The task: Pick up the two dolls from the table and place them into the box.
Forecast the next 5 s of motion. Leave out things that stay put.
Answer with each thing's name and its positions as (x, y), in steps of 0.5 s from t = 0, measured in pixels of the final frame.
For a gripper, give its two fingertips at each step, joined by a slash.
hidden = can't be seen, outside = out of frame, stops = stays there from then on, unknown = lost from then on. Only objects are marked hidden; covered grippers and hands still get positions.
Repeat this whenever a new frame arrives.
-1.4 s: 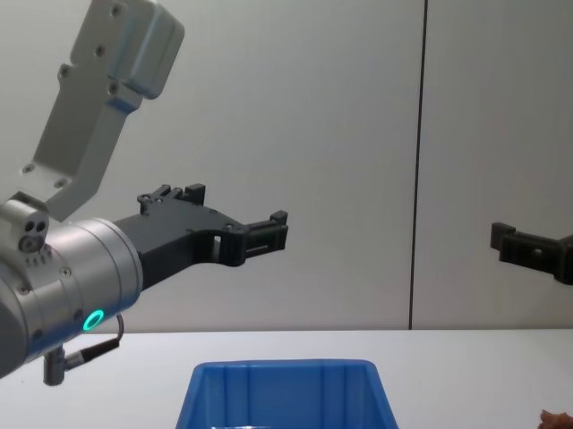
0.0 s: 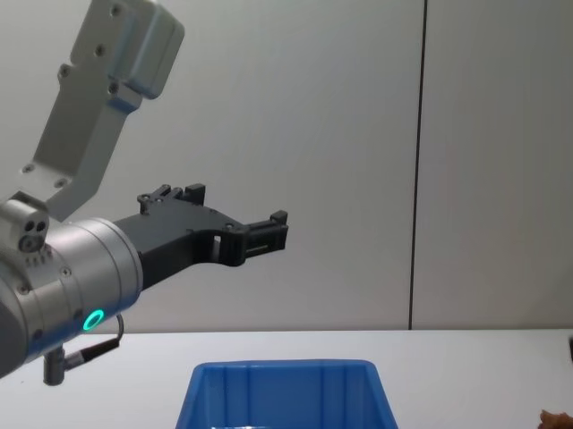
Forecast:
brown toy lion: (557, 423) (557, 423) (560, 422) (562, 421) (564, 421) (561, 410) (524, 387) (441, 370) (359, 353) hidden hidden
right gripper: (571, 349)/(571, 340) (566, 425)/(571, 411) outside outside outside outside (516, 406)/(541, 395) (431, 383)/(460, 371) (346, 360)/(379, 347) (332, 337)/(377, 324) (366, 314)/(427, 302)

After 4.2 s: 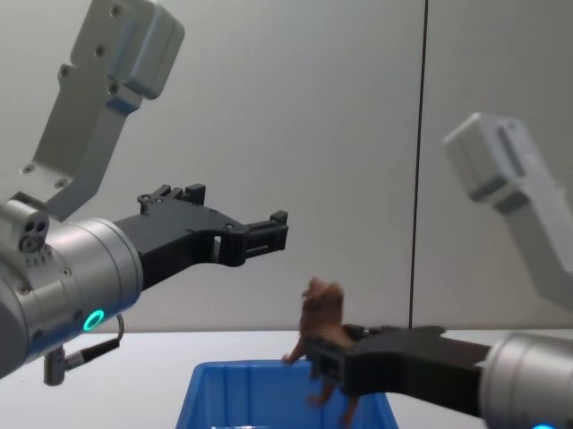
right gripper: (312, 351)/(346, 338) (345, 328)/(397, 315) (379, 304)/(447, 293) outside outside outside outside outside outside outside outside

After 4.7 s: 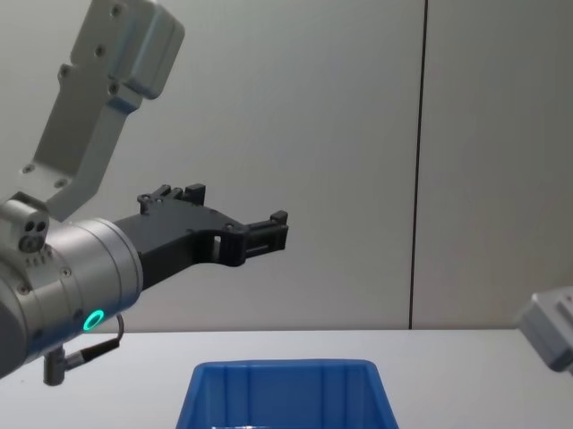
pink toy pig: hidden hidden hidden (386, 338) (368, 414) hidden hidden hidden hidden hidden hidden
left gripper: (198, 199)/(281, 229) (198, 199)/(281, 229) (198, 199)/(281, 229) (198, 199)/(281, 229) (198, 199)/(281, 229) (198, 199)/(281, 229) (198, 199)/(281, 229) (198, 199)/(281, 229) (198, 199)/(281, 229) (187, 213)/(271, 242) (170, 236)/(254, 265)
right gripper: outside outside outside (343, 325)/(387, 313) (268, 326)/(322, 312) (279, 316)/(347, 301) (377, 287)/(443, 276) (436, 268)/(497, 259) (494, 250)/(551, 243) (512, 241)/(571, 235) (503, 238)/(571, 233)

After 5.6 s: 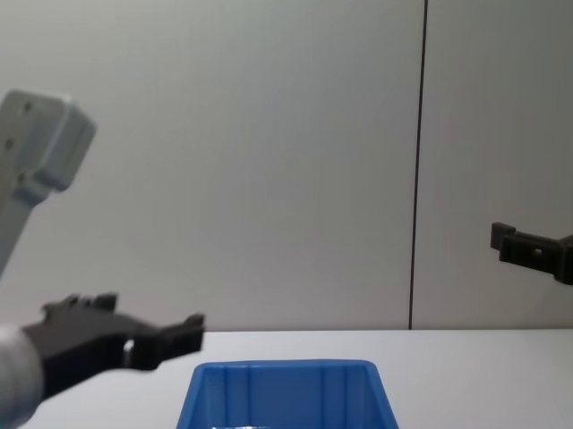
blue toy figure: hidden hidden hidden hidden hidden hidden hidden hidden (103, 414) (145, 325) (211, 295)
left gripper: (109, 307)/(198, 332) (28, 380)/(122, 395) (0, 416)/(92, 426) outside outside outside outside outside (100, 422)/(138, 427) (141, 331)/(178, 337) (207, 303)/(244, 308)

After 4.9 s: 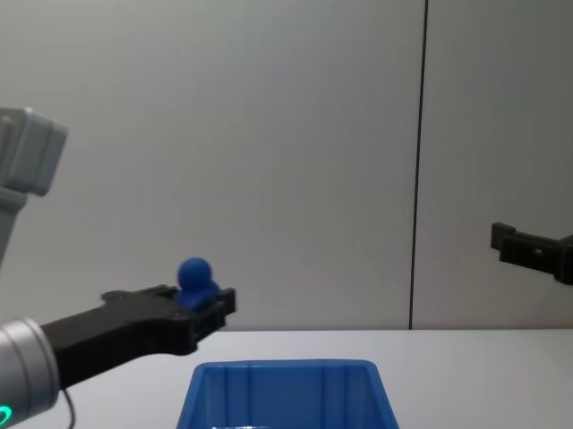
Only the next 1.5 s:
blue toy figure: (197, 288) (269, 323) hidden hidden
left gripper: (192, 296)/(229, 301) (267, 332)/(305, 337) (302, 366)/(363, 375) (278, 334)/(341, 344)

